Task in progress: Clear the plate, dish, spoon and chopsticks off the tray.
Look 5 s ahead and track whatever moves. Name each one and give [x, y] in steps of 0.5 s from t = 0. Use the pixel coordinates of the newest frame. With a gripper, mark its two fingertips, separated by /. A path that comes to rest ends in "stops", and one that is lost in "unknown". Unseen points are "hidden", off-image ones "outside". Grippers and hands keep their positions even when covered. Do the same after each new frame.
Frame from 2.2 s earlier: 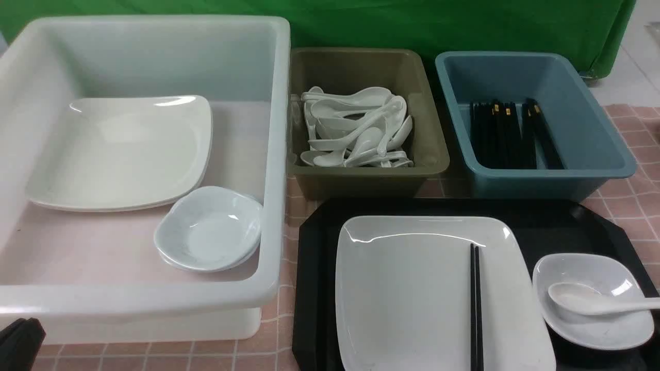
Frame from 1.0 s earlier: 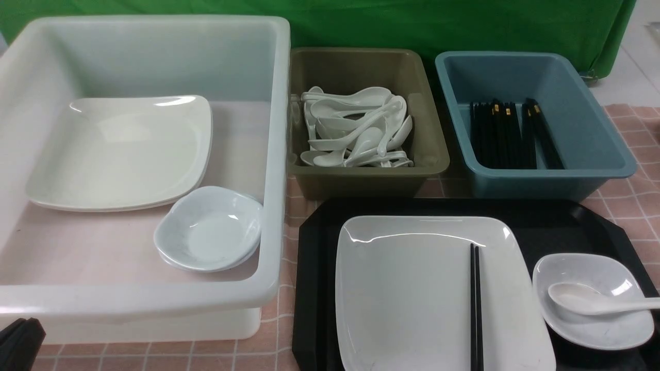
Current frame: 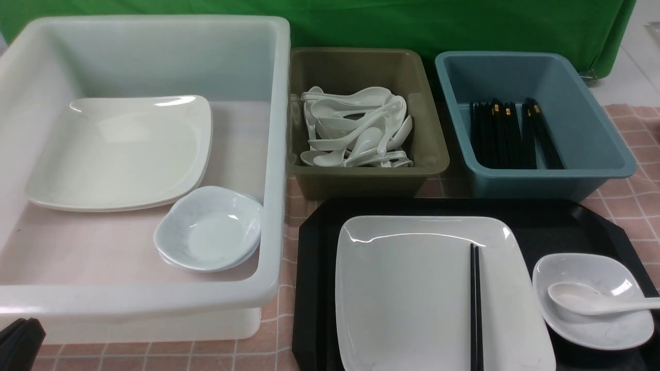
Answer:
white soup spoon: [602, 301] [602, 301] [602, 301] [602, 301] [602, 301] [602, 301] [602, 301] [602, 300] [601, 299] [600, 298] [616, 307]
robot's right gripper: outside outside outside outside outside outside [645, 338]/outside [603, 308]/[635, 286] [609, 329]/[632, 292] [602, 318]/[616, 294] [600, 319]/[604, 314]

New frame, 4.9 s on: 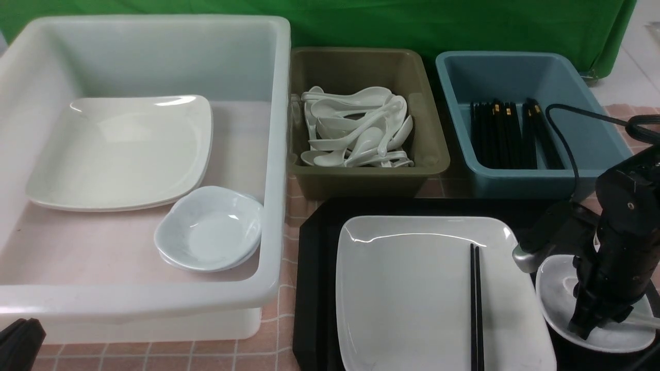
white soup spoon: [615, 312] [621, 288] [475, 155] [418, 70] [369, 124] [357, 128] stops
pair of black chopsticks: [476, 311] [476, 311] [476, 311] [476, 311] [476, 311] [476, 311] [476, 311] [476, 311] [474, 312] [463, 315] [476, 283]
robot's right gripper: [597, 322]/[605, 311] [591, 281]/[596, 278] [446, 127]/[451, 126] [402, 33]/[419, 30] [389, 54]/[408, 50] [498, 145]/[504, 141] [502, 322]/[541, 317] outside/[508, 363] [453, 362]/[492, 357] [469, 362]/[484, 360] [470, 332]/[485, 329]

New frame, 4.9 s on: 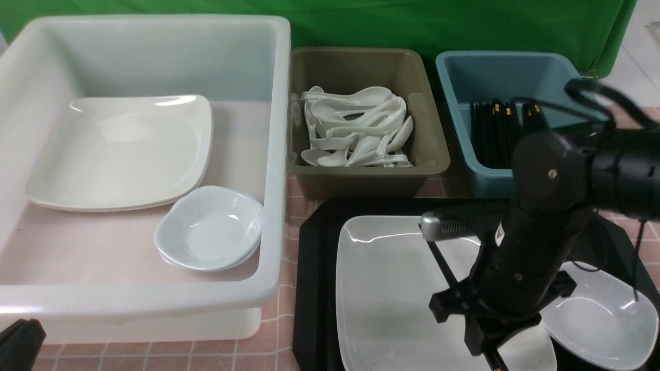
pair of black chopsticks: [465, 307] [521, 185] [569, 62] [542, 87] [505, 133] stops
small white dish: [597, 315] [597, 315] [597, 315] [597, 315] [597, 315] [597, 315] [597, 315] [599, 317] [588, 295] [499, 163] [186, 136]
robot's right gripper: [471, 344]/[486, 341] [520, 220]/[536, 213] [557, 48]/[574, 49] [520, 88]/[534, 89] [535, 108]/[542, 108] [627, 255]/[631, 254] [574, 365]/[602, 341] outside/[592, 349] [592, 353]/[600, 342] [486, 172]/[490, 167] [196, 161]/[200, 155]

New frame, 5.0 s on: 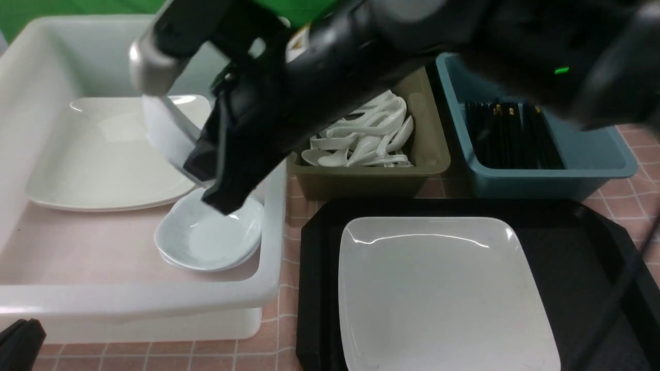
small white dish: [186, 136] [211, 192] [208, 218] [206, 229] stops
robot's left gripper: [29, 329]/[33, 329] [29, 329]/[33, 329] [29, 329]/[33, 329] [29, 329]/[33, 329] [29, 329]/[33, 329] [29, 329]/[33, 329] [31, 324]/[34, 324] outside [3, 203]/[6, 202] outside outside
robot's right gripper: [196, 161]/[200, 155] [210, 212]/[213, 206] [204, 223]/[217, 194] [235, 193]/[251, 162] outside outside outside outside outside outside outside

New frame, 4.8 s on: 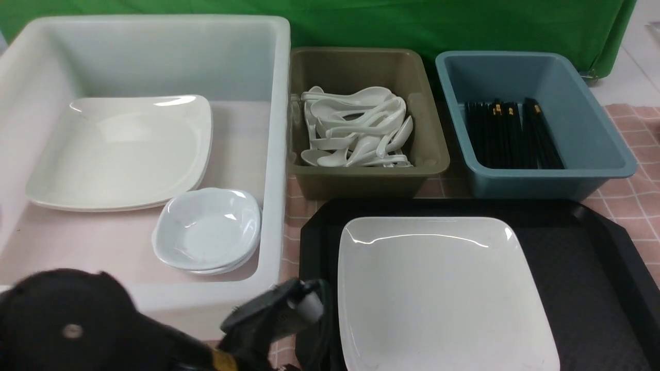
white square plate: [444, 302] [444, 302] [444, 302] [462, 290] [479, 282] [502, 278] [525, 274] [403, 144] [188, 40] [95, 55] [98, 102]
robot's left gripper: outside outside outside [378, 363]/[413, 355] [404, 333]/[435, 323] [422, 314]/[427, 313] [429, 279]/[432, 279] [338, 82]/[341, 81] outside outside outside

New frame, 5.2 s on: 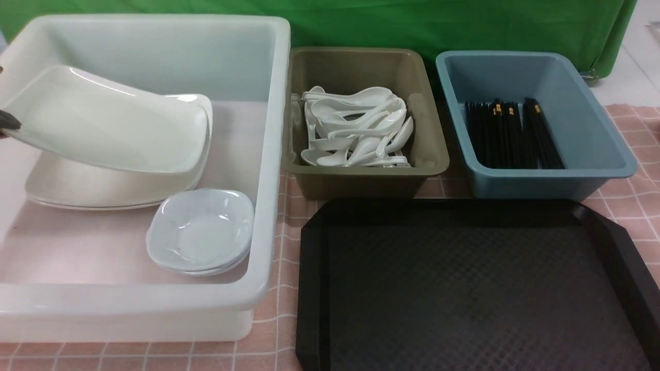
small white dish: [200, 229] [198, 230] [186, 232] [186, 232] [186, 232] [186, 232] [186, 232] [186, 232] [210, 229] stops
white square plate: [103, 121] [117, 127] [111, 143] [113, 143] [114, 143] [115, 143] [115, 143] [115, 143] [126, 145] stops
robot's left gripper: [10, 123]/[12, 121] [26, 148]/[31, 142] [0, 142]/[21, 127] outside outside [50, 189]/[50, 189] [138, 201]/[138, 201] [228, 247]/[228, 247] [263, 223]/[263, 223] [181, 111]/[182, 111] [165, 110]/[166, 110]

